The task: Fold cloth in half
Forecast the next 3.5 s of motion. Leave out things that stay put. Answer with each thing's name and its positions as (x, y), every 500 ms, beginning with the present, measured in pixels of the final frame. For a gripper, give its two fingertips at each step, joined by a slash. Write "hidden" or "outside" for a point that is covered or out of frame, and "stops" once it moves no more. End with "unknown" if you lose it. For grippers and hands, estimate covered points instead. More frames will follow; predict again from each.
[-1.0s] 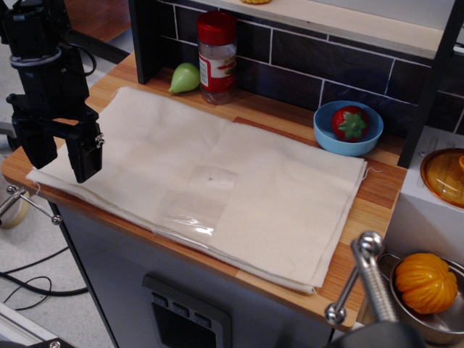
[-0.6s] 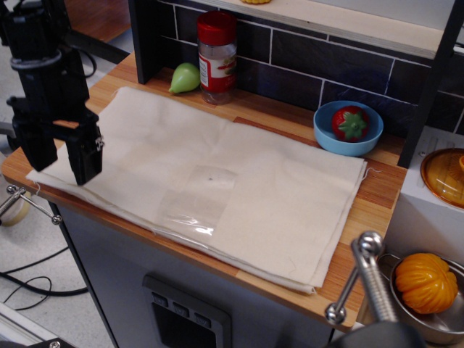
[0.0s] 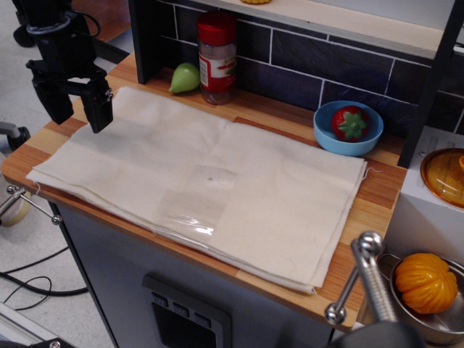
cream cloth: (207, 183) (207, 183) (202, 181) (200, 180) (208, 182) (229, 187) (255, 202) (276, 202)
black robot gripper: (64, 118)/(102, 128) (70, 122)/(103, 133) (71, 123)/(98, 133) (78, 125)/(96, 132) (97, 116)/(111, 122) (138, 97)/(153, 103) (188, 110)/(203, 116) (244, 95)/(258, 99)

